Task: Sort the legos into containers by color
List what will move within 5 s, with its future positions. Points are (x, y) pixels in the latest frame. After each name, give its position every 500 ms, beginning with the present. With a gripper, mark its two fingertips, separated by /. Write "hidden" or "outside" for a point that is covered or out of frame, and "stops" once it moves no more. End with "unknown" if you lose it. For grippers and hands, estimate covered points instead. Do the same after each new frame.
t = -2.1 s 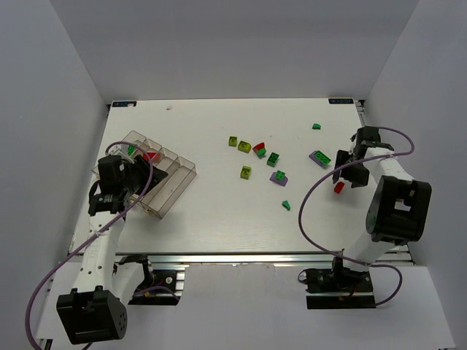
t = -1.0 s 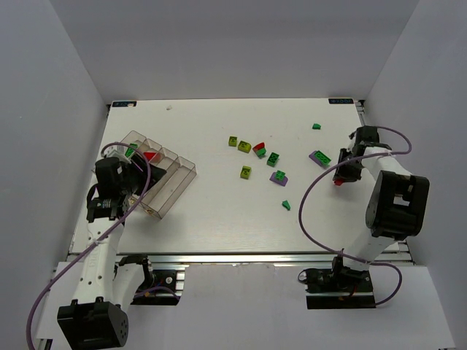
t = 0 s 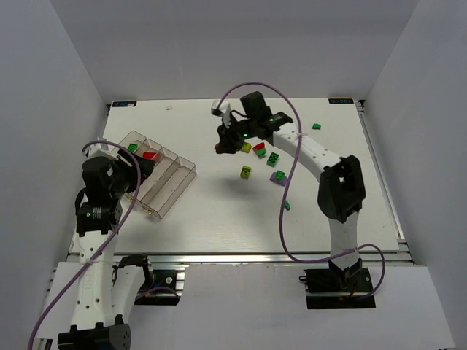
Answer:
small red brick: (218, 147) (181, 147) (157, 144) (134, 159) (161, 153) (203, 161) (214, 163) (207, 168) (202, 164) (201, 160) (202, 160)
left gripper: (155, 161)/(150, 173) (137, 157)/(137, 171) (136, 156)/(135, 171) (139, 162)/(137, 177) (142, 159)/(138, 174) (185, 155)/(183, 168) (201, 154)/(199, 166) (202, 155)/(200, 167) (201, 157)/(199, 168) (202, 158)/(201, 166) (204, 158)/(202, 164)
right gripper: (217, 152)/(223, 147) (179, 152)/(184, 146) (155, 149)/(160, 142) (136, 163)/(139, 156) (160, 158)/(164, 149) (201, 167)/(204, 156) (211, 170)/(214, 158) (204, 175)/(208, 164) (199, 172)/(203, 159) (199, 168)/(200, 156) (200, 168)/(200, 156)

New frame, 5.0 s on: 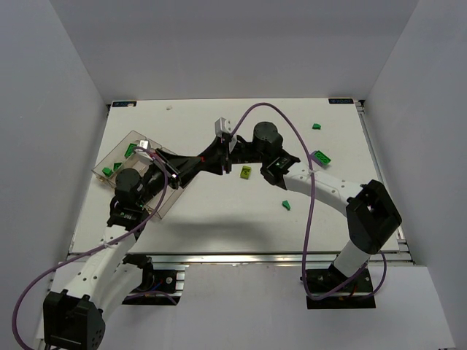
small red brick: (202, 160) (202, 162) (195, 162) (160, 155) (140, 161) (133, 170) hidden (134, 169) stops
left gripper: (204, 158)/(202, 164) (204, 158)/(202, 164) (198, 157)/(196, 165) (164, 150)/(158, 158) (147, 150)/(135, 162) (150, 146)/(131, 162) (165, 162)/(156, 173) (168, 168)/(158, 179) stops
right gripper: (200, 168)/(200, 156) (199, 170)/(199, 156) (204, 175)/(204, 153) (244, 157)/(247, 153) (268, 160)/(266, 154) (283, 165)/(271, 153) (274, 144)/(262, 139) (270, 149)/(259, 145) (265, 151)/(254, 150) stops

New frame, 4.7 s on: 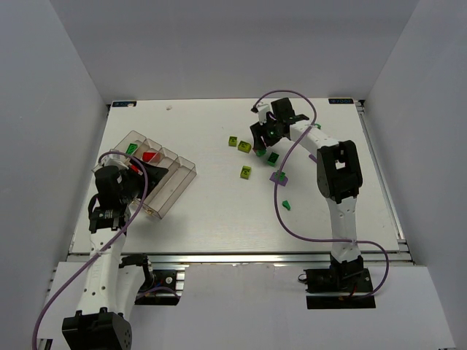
red curved brick: (258, 147) (258, 148) (258, 134) (253, 125) (245, 127) (240, 131) (239, 130) (250, 117) (256, 118) (260, 133) (263, 144)
small green brick: (261, 152) (261, 151) (263, 139) (257, 131) (249, 134) (246, 136) hidden (242, 157) (202, 152) (135, 144) (121, 146)
left gripper: (169, 170)/(159, 179) (170, 168)/(160, 178) (189, 163)/(181, 173) (220, 158)/(215, 165) (244, 149)/(240, 154) (248, 137)/(244, 143) (249, 137)/(245, 143) (247, 148)/(244, 155) (205, 148)/(201, 156) (137, 139)/(131, 149) (125, 138)/(118, 150)
right gripper: (266, 148)/(255, 149) (264, 147)/(256, 148) (263, 134)/(260, 132) (259, 127)/(257, 122) (252, 130)/(249, 124) (247, 133)/(245, 128) (247, 133)/(245, 127) (257, 120)/(255, 114) (264, 121)/(262, 116) (265, 136)/(264, 131) (268, 147)/(267, 142)

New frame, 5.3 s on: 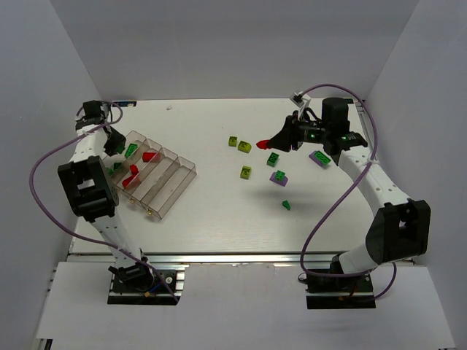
red curved brick: (263, 144) (258, 150) (249, 161) (238, 176) (235, 174) (233, 172) (231, 170) (187, 163) (146, 158) (135, 162) (144, 164)
small green brick: (120, 149) (123, 158) (124, 162) (124, 162) (124, 162) (124, 162) (124, 162) hidden hidden hidden (124, 166)
left gripper: (125, 141)/(118, 152) (131, 138)/(119, 156) (165, 147)/(155, 164) (218, 164)/(217, 175) (222, 165)/(221, 175) (225, 166)/(222, 174) (227, 167)/(224, 174) (183, 159)/(180, 165) (142, 152)/(140, 159) (133, 154)/(129, 163) (139, 149)/(119, 171)
right gripper: (269, 147)/(267, 142) (262, 153)/(263, 146) (253, 165)/(253, 155) (241, 182)/(240, 169) (235, 182)/(236, 165) (231, 181)/(232, 160) (226, 180)/(229, 154) (245, 174)/(245, 159) (263, 168)/(262, 164) (271, 169)/(269, 165) (288, 183)/(271, 172)

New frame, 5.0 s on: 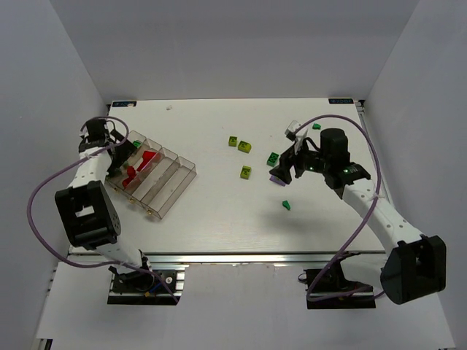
left gripper: (137, 148)/(117, 171) (156, 162)/(142, 177) (171, 173)/(162, 182) (174, 179)/(164, 187) (174, 178)/(165, 187) (174, 177)/(165, 187) (174, 177)/(164, 186) (171, 174)/(162, 183) (163, 169)/(155, 179) (168, 165)/(159, 175) (169, 163)/(160, 174)
right gripper: (287, 183)/(270, 172) (294, 179)/(278, 174) (299, 179)/(284, 178) (299, 179)/(284, 179) (293, 179)/(279, 178) (294, 177)/(281, 176) (290, 178)/(278, 177) stops

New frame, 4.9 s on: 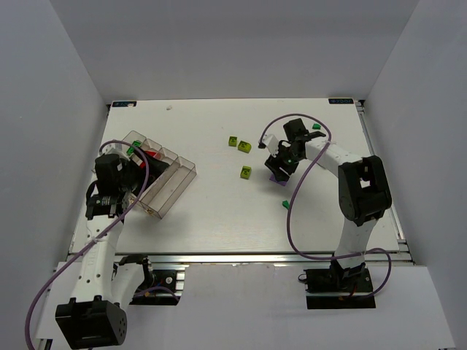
purple piece with square green brick: (279, 178) (279, 178) (279, 178) (279, 178) (279, 178) (279, 178) (277, 179) (261, 168) (251, 161) (247, 158) (246, 159)
left gripper: (169, 164)/(161, 174) (167, 161)/(158, 172) (166, 160)/(157, 171) (165, 159)/(156, 169) (164, 158)/(156, 169) (169, 159)/(159, 170) (189, 169)/(179, 182) (218, 159)/(212, 167) (237, 154)/(234, 160) (244, 155)/(243, 161) (246, 157)/(245, 162)
right gripper: (287, 179)/(277, 180) (287, 180)/(277, 181) (287, 181)/(277, 182) (287, 181)/(276, 181) (287, 180)/(276, 180) (286, 180)/(277, 181) (285, 180)/(276, 182) (268, 168)/(263, 165) (258, 160)/(254, 155) (254, 157)/(251, 152) (253, 157)/(250, 152)

